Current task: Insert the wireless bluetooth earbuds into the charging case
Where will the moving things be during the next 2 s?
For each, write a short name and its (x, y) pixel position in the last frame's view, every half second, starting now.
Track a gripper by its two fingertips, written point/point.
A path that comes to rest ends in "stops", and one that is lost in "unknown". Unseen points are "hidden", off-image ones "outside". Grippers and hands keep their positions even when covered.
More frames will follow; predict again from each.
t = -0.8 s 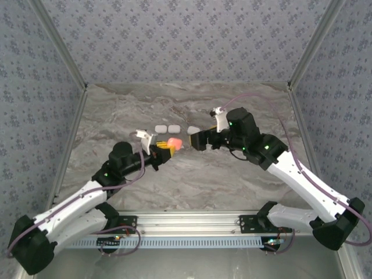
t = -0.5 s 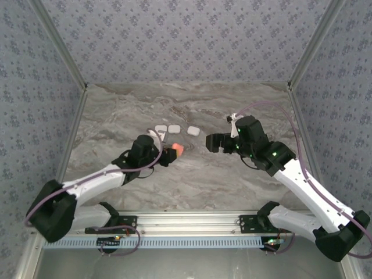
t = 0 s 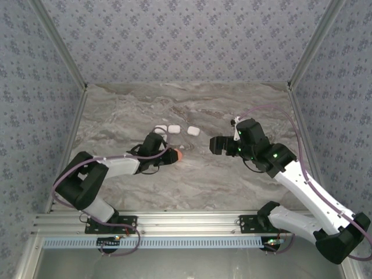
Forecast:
robot's left gripper: (175, 157)/(177, 156) (165, 158)/(176, 156) (115, 139)/(136, 135) (97, 150)/(118, 146) (108, 137)/(128, 137)
robot's right gripper: (213, 142)/(234, 142) (220, 140)/(241, 141) (249, 145)/(270, 149) (243, 140)/(263, 140) (246, 135)/(266, 135)

